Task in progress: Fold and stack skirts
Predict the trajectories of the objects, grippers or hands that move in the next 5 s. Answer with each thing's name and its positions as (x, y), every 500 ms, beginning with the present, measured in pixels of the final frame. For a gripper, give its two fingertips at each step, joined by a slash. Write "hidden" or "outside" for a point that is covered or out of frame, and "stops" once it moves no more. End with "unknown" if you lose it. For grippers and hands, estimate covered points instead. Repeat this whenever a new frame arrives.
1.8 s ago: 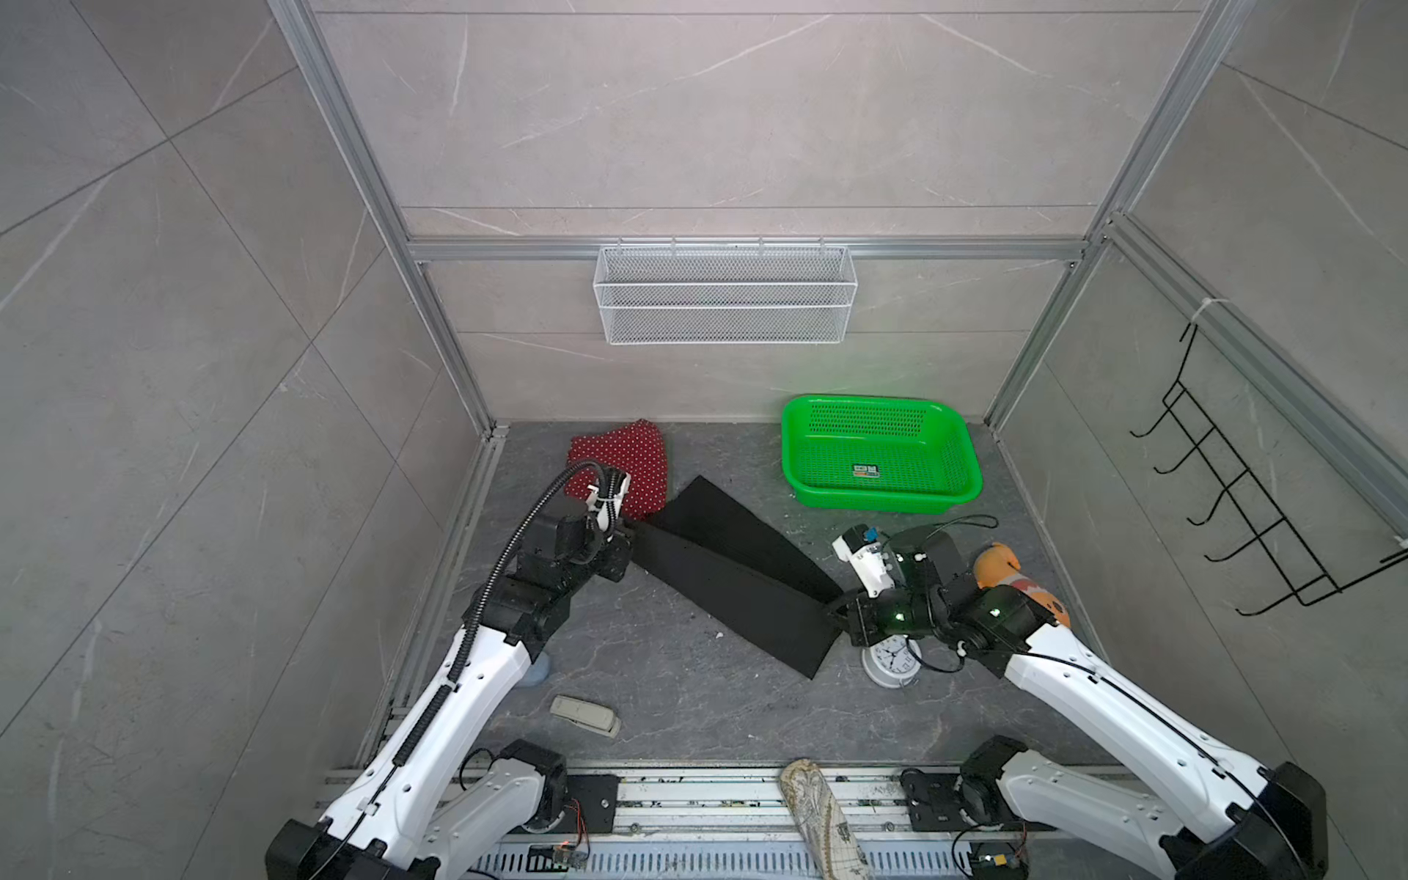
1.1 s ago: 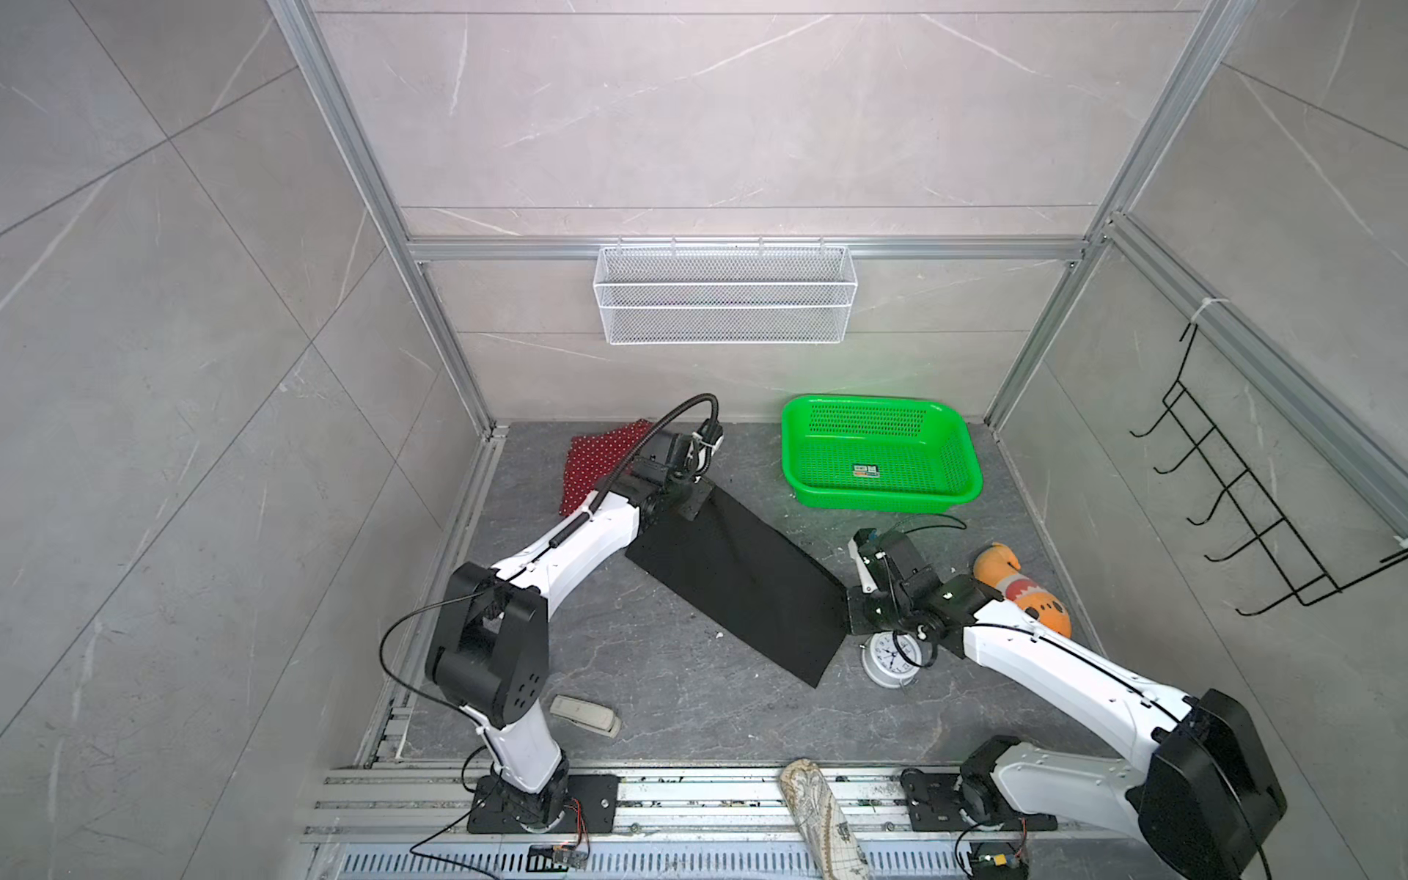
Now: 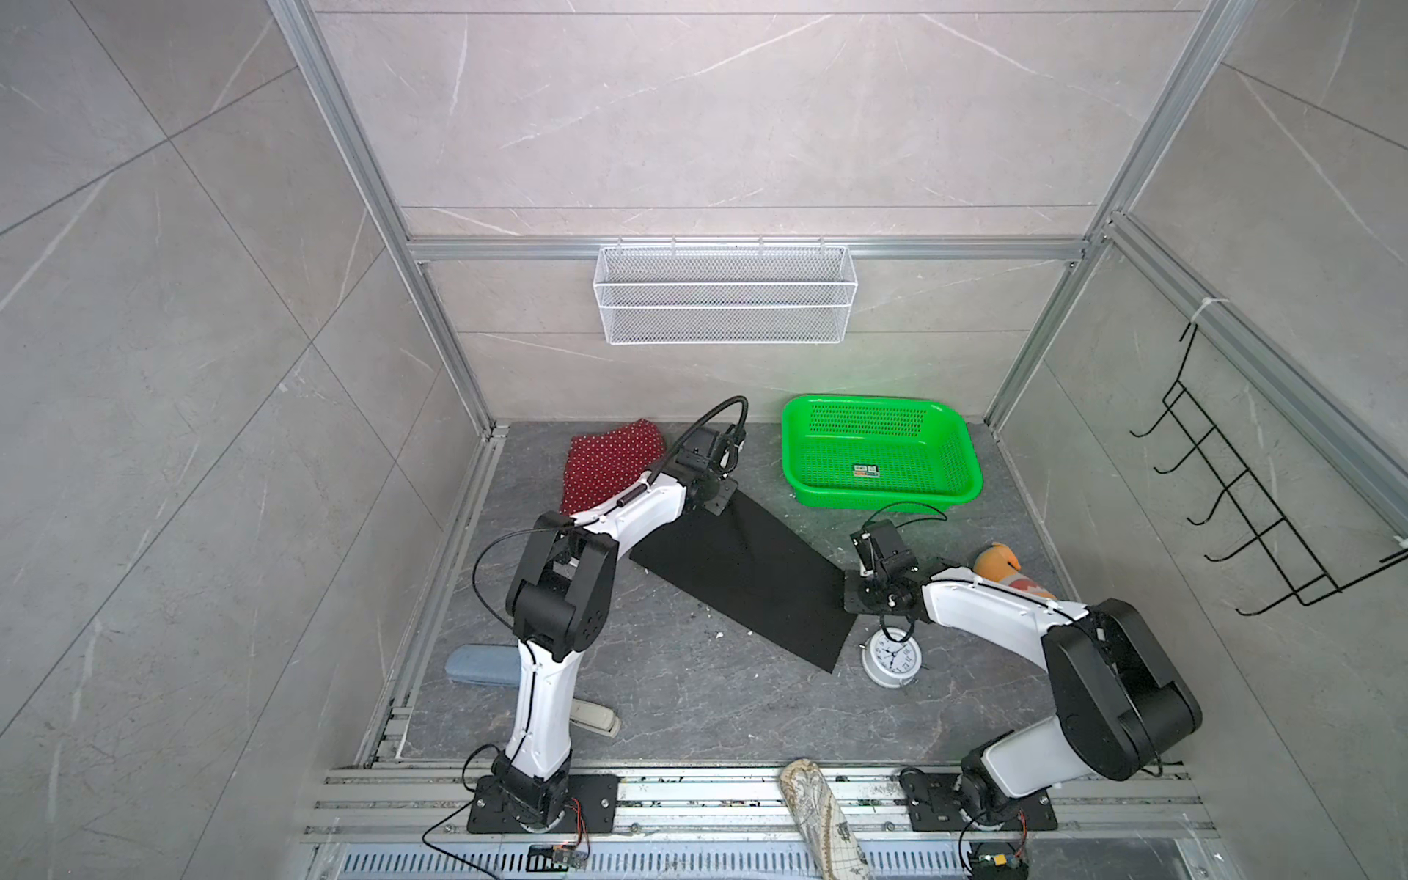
black skirt: (748, 574) (750, 570) (750, 566) (750, 563) (750, 561) (750, 561) (751, 560) (753, 558) (756, 555) (761, 548) (762, 542)
left gripper: (717, 515)/(735, 486) (717, 521)/(733, 495) (748, 569)/(761, 545) (778, 616)/(788, 595) (805, 654)/(816, 634) (825, 674)/(839, 654) (827, 665)/(840, 649) (828, 650)/(838, 641) (832, 636)/(839, 631) (841, 616)/(848, 611) (859, 577)/(865, 571)
right gripper: (847, 609)/(845, 572) (847, 598)/(847, 563) (850, 588)/(850, 556) (854, 578)/(854, 548) (857, 568)/(857, 540) (858, 559)/(859, 531) (859, 557)/(861, 530) (861, 553)/(863, 530) (865, 546)/(867, 527) (875, 537)/(878, 522) (876, 552)/(879, 532)

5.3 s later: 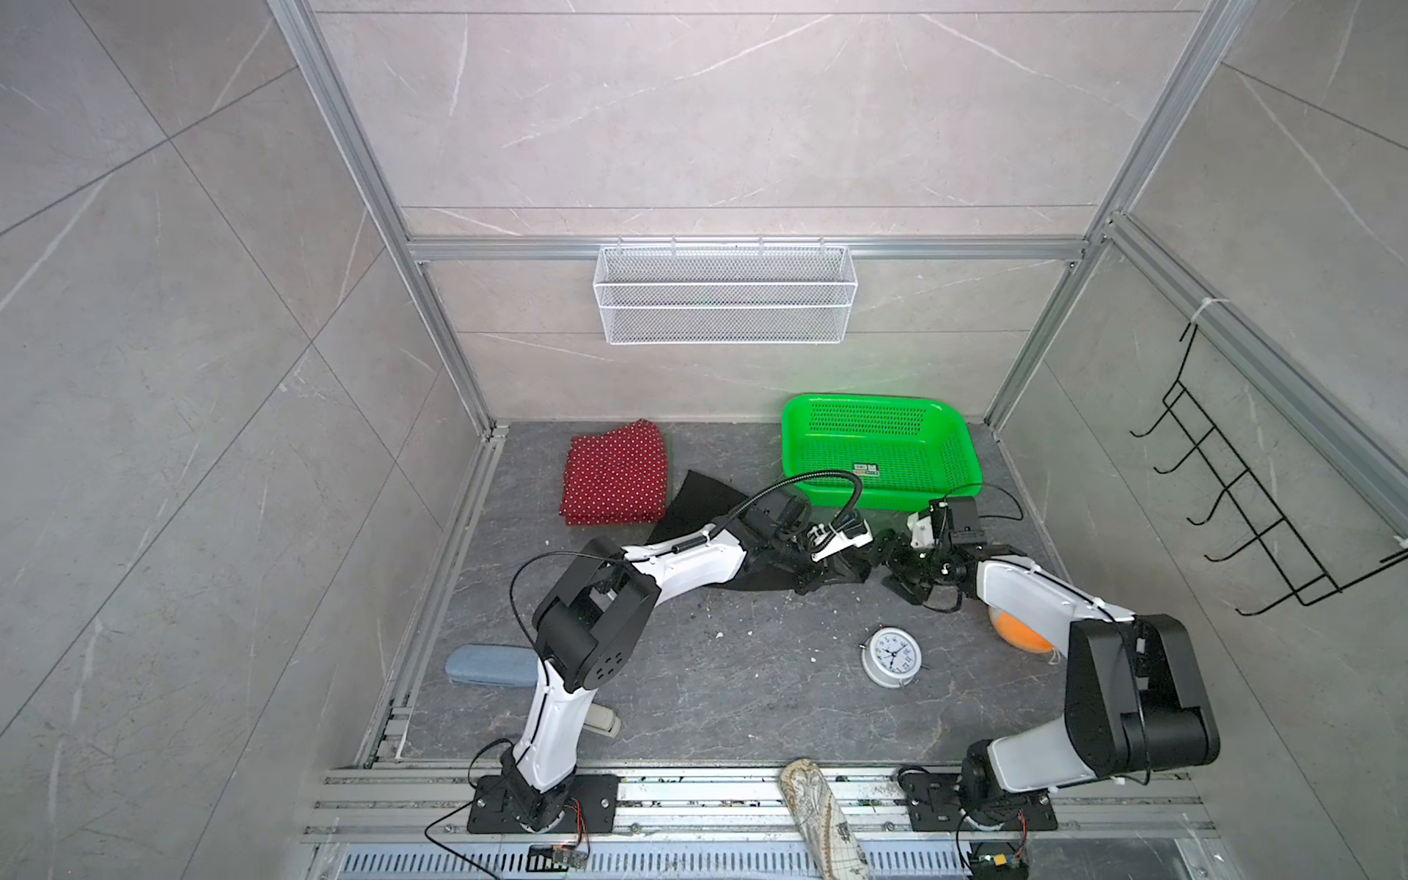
black skirt: (763, 543) (761, 543) (757, 546) (767, 559) (794, 559) (798, 556) (801, 554) (797, 552) (783, 552) (770, 552) (767, 552)
left gripper: (862, 574)/(867, 568) (858, 574)/(865, 568) (838, 588)/(852, 570) (800, 596)/(826, 575) (791, 591)/(810, 561) (773, 585)/(789, 555) (755, 580)/(768, 549) (739, 582)/(750, 551) (724, 593)/(734, 563) (711, 603)/(719, 574) (711, 603)/(719, 574)
right gripper: (882, 579)/(882, 548) (860, 581)/(858, 557) (849, 576)/(846, 561) (871, 575)/(871, 564) (893, 554)/(893, 543) (891, 543)/(891, 532) (890, 532)/(890, 521) (865, 524)/(865, 513) (815, 519)/(815, 508) (766, 515)/(766, 504) (744, 527)/(744, 515)

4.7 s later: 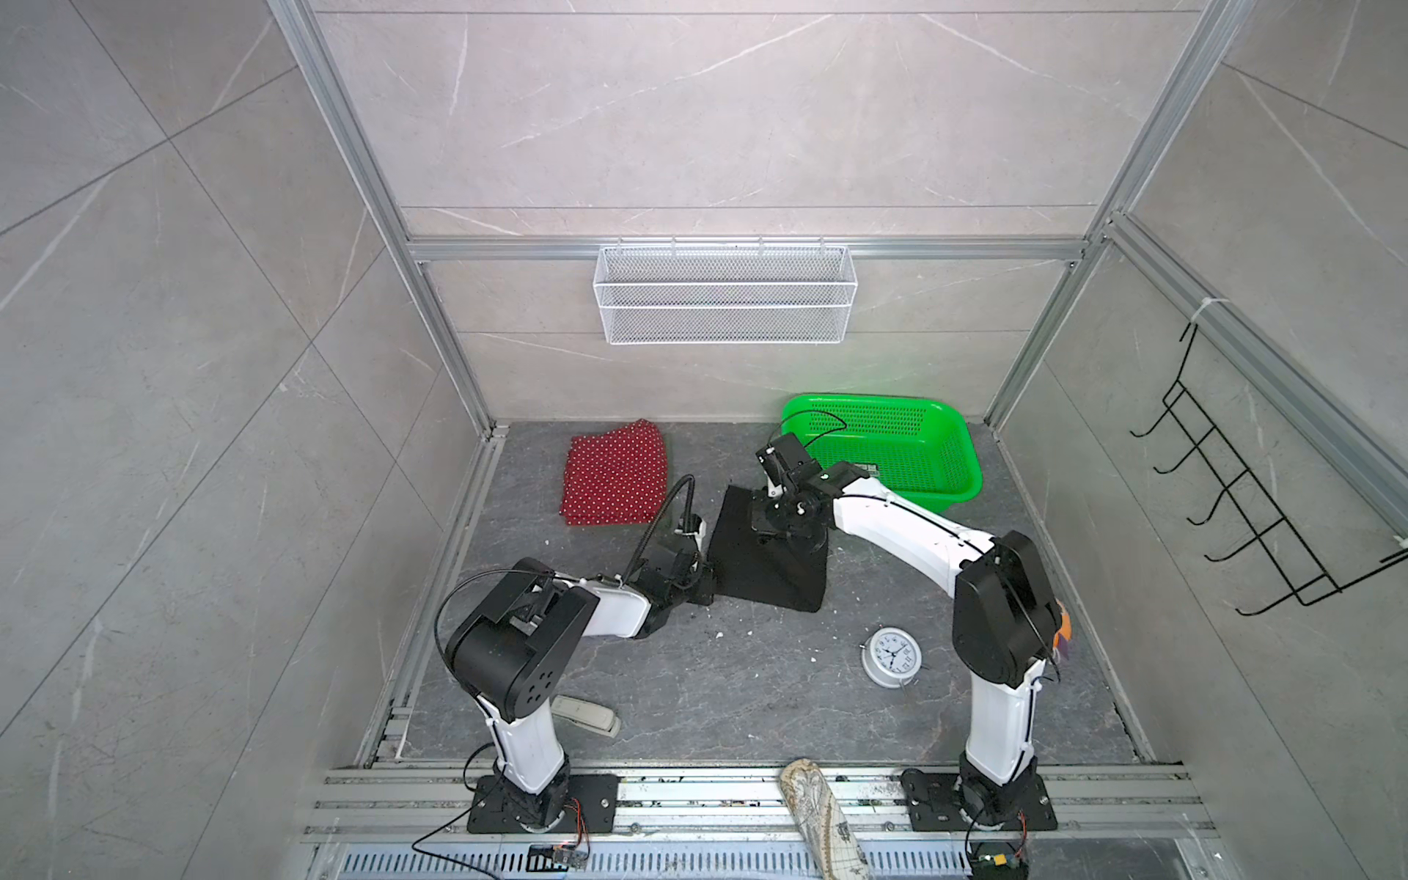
left gripper: (711, 603)/(719, 574) (711, 603)/(719, 574) (709, 600)/(718, 569) (720, 589)/(731, 555) (741, 598)/(752, 565) (741, 615)/(752, 584) (747, 603)/(760, 570) (731, 570)/(738, 533) (721, 563)/(727, 529) (714, 565)/(716, 536) (730, 557)/(734, 529)
right gripper: (755, 519)/(755, 508) (737, 532)/(737, 520) (730, 535)/(730, 516) (752, 520)/(752, 493) (770, 523)/(770, 499) (776, 531)/(776, 507) (782, 526)/(782, 500) (797, 543)/(798, 513) (801, 565)/(803, 534) (803, 583)/(803, 552) (800, 581)/(800, 552)

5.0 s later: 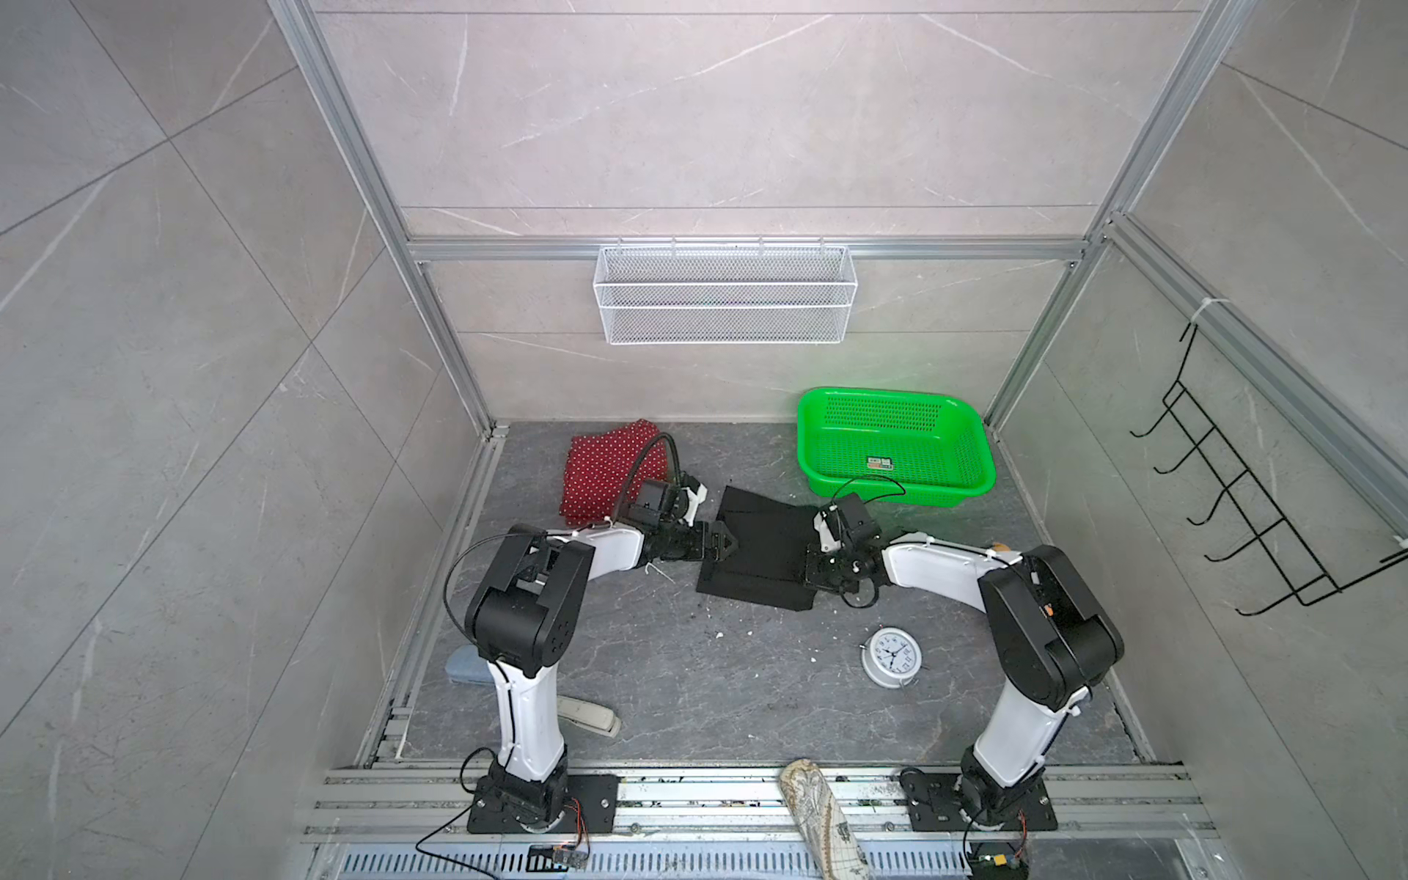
black skirt: (761, 552) (761, 548) (761, 550) (747, 532) (732, 514) (712, 491) (675, 469) (638, 458) (632, 465) (626, 472) (623, 476)
left gripper: (728, 557)/(733, 528) (750, 557)/(752, 543) (741, 554)/(744, 546) (735, 532)/(739, 523) (730, 509)/(735, 500) (711, 482)/(718, 473) (671, 458)/(678, 451) (631, 449)/(638, 442) (620, 457)/(626, 451) (611, 465)/(615, 459) (613, 470)/(617, 456)

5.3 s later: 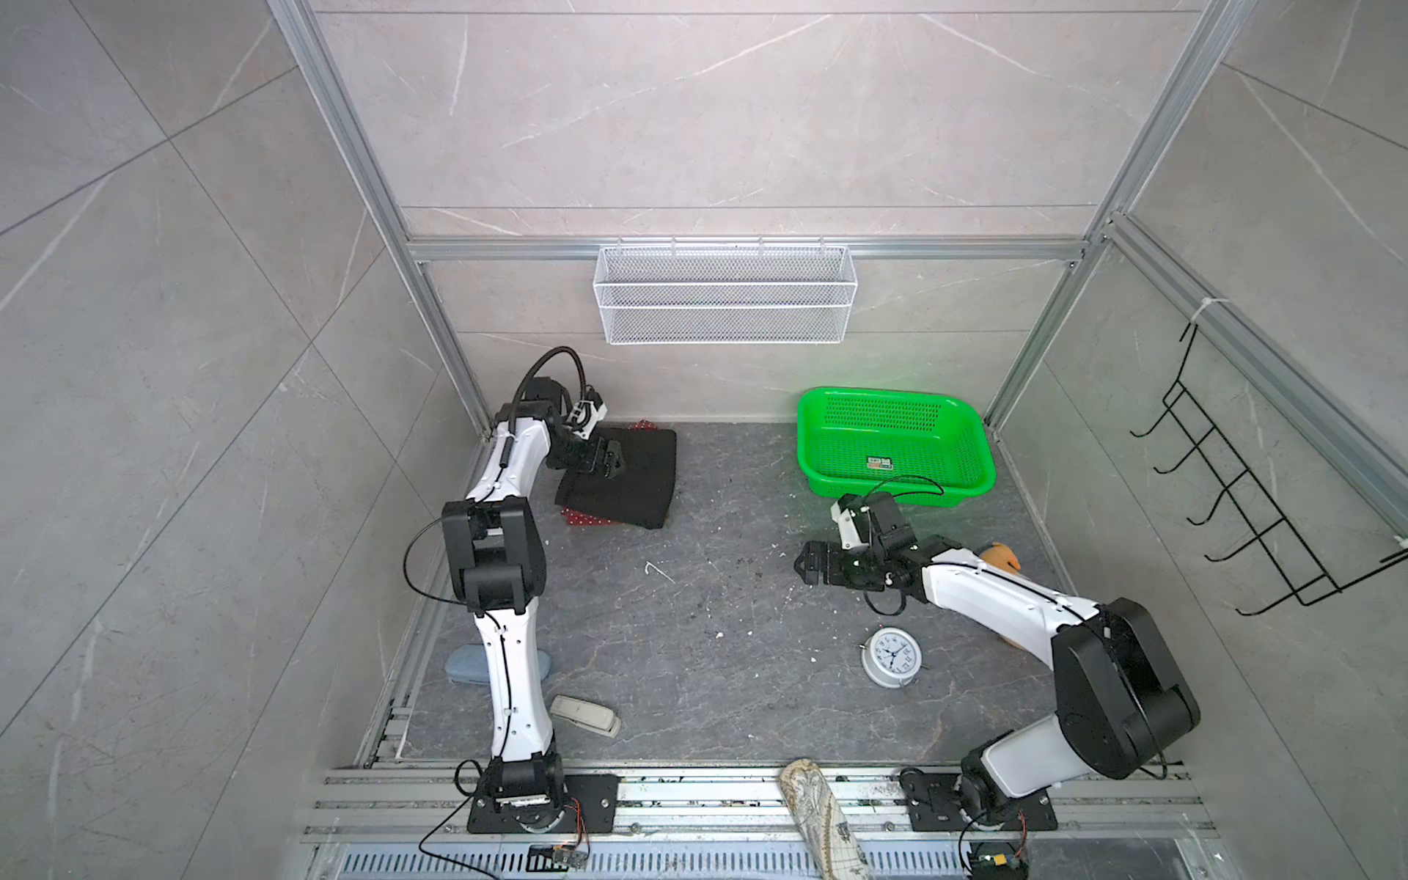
left gripper: (618, 473)/(623, 447) (601, 442)/(605, 407) (607, 448)/(611, 420) (614, 454)/(617, 432) (611, 454)/(612, 437) (592, 445)/(591, 431) (593, 457)/(590, 435) (638, 540)/(642, 502) (619, 602)/(619, 564) (591, 595)/(587, 560) (593, 594)/(590, 558)
right gripper: (796, 579)/(796, 550) (796, 579)/(796, 550) (796, 577)/(796, 548) (795, 575)/(795, 547) (796, 574)/(796, 545) (799, 573)/(799, 544) (818, 570)/(818, 535) (867, 564)/(867, 525) (887, 573)/(889, 538) stops

